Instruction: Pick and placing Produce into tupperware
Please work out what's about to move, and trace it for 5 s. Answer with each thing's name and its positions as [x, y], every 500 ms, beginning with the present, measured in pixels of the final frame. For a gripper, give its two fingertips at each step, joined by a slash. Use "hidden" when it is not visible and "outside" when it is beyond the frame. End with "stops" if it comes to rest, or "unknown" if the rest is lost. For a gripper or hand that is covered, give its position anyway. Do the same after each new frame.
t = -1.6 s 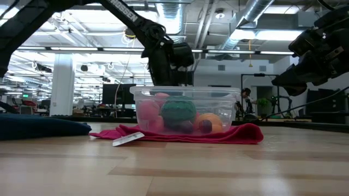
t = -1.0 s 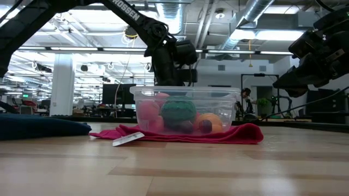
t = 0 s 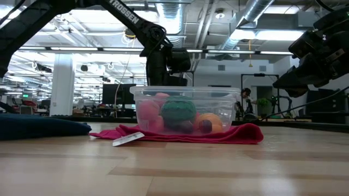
robot's left gripper: [164, 121]/[161, 122] [159, 122]/[156, 122] [159, 126]/[157, 126] [162, 126]/[161, 126] [162, 121]/[161, 121] [167, 92]/[166, 92] [161, 77]/[158, 76] [174, 95]/[170, 92] [210, 61]/[212, 58] outside [112, 12]/[105, 7]

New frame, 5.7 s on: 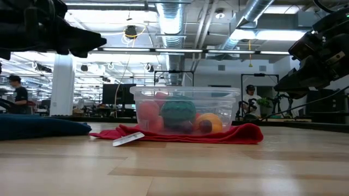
robot's left gripper: [106, 41]/[101, 38] [104, 69]/[101, 69] [92, 97]/[87, 99] stops
robot's right gripper: [279, 87]/[275, 90] [279, 87]/[275, 90] [272, 68]/[268, 72] [266, 18]/[263, 24] [236, 37]/[237, 42] [200, 69]/[202, 72] [185, 105]/[192, 109] [188, 118]/[194, 120] [186, 123]/[192, 126] [184, 128]/[190, 131] [182, 124]/[183, 124]

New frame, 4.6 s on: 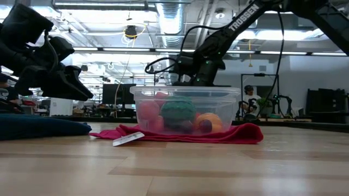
robot's right gripper: [184, 128]/[189, 130] [182, 119]/[182, 119] [177, 98]/[177, 98] [197, 80]/[197, 80] [197, 76]/[197, 76] [202, 90]/[203, 90] [155, 41]/[157, 45] outside outside/[128, 4] [160, 17]/[159, 22] [218, 13]/[216, 17]

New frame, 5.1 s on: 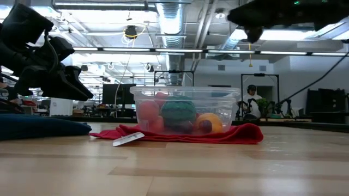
robot's left gripper: [92, 97]/[86, 100] [92, 97]/[87, 99] [92, 97]/[87, 100] [91, 97]/[86, 100] [92, 94]/[85, 99] [78, 22]/[61, 10] [70, 22]/[54, 11] [70, 32]/[53, 22] [78, 39]/[66, 31] stops
robot's right gripper: [227, 14]/[224, 19] [274, 3]/[269, 9] [287, 26]/[281, 31] [281, 42]/[277, 46] stops

